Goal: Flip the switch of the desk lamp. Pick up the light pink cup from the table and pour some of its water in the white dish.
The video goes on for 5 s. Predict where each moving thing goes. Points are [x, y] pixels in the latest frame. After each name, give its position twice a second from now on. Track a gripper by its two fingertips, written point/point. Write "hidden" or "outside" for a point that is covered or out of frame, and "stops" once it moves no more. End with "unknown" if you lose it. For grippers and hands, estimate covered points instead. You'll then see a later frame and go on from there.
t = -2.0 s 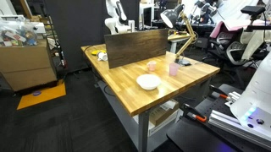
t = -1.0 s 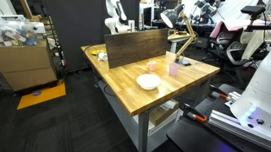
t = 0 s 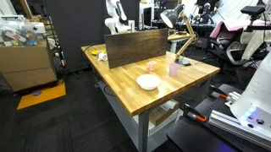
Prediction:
gripper: [211, 12]/[201, 14] [208, 22]/[198, 24] [208, 27]/[196, 30] [206, 28]/[194, 30] [199, 36]/[188, 38] [199, 35]/[187, 38] [198, 41]/[186, 42] [196, 43]/[186, 46] [196, 44]/[186, 46] [199, 49]/[188, 50] [198, 50]/[187, 52]

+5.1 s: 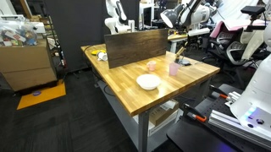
gripper: [198, 50]/[187, 52] [198, 51]/[187, 53] [195, 55]/[187, 56] [191, 59]/[188, 60] [190, 61]/[190, 61] [190, 62]/[189, 63] stops

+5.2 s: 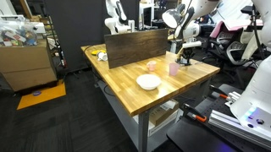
gripper: [188, 63]/[188, 63] [189, 62]/[188, 62] [188, 63]/[188, 63] [189, 63]/[189, 63] [189, 63]/[189, 63] [191, 64]/[191, 64] [192, 64]/[191, 64] [196, 60]/[196, 60] [200, 52]/[200, 52] [202, 44]/[200, 44] [203, 45]/[199, 45]

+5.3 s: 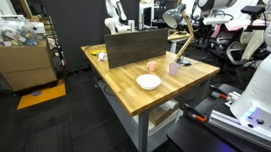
gripper: [203, 44]/[198, 45] [188, 37]/[178, 38] [173, 35]/[164, 38] [173, 35]/[165, 38] [160, 34]/[154, 37] [156, 34]/[151, 38] [156, 34]/[151, 38] [144, 37]/[140, 41] [143, 39]/[139, 44] [141, 41]/[137, 46] [139, 43]/[136, 48]

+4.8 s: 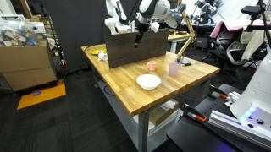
gripper: [139, 43]/[136, 47] [139, 43]/[136, 48] [141, 43]/[140, 48] [147, 45]/[149, 51] [147, 45]/[149, 51] [146, 50]/[150, 56] [146, 56]/[149, 61] [146, 58]/[150, 63] [146, 59]/[149, 64] stops

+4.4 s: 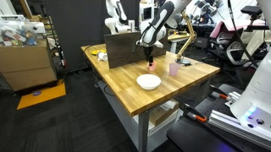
light pink cup: [152, 66] [152, 66] [152, 66] [152, 66] [152, 66] [152, 64] [149, 60] [147, 56] [146, 53] [144, 50] [142, 54]
gripper: [148, 61]/[151, 66] [148, 61]/[151, 66] [147, 61]/[149, 65] [148, 65]/[149, 67] [148, 66]/[149, 66] [148, 65]/[149, 66] [145, 60]/[145, 61] [140, 55]/[140, 55] [138, 49]/[139, 50] [139, 50]/[140, 50] [134, 52]/[135, 53]

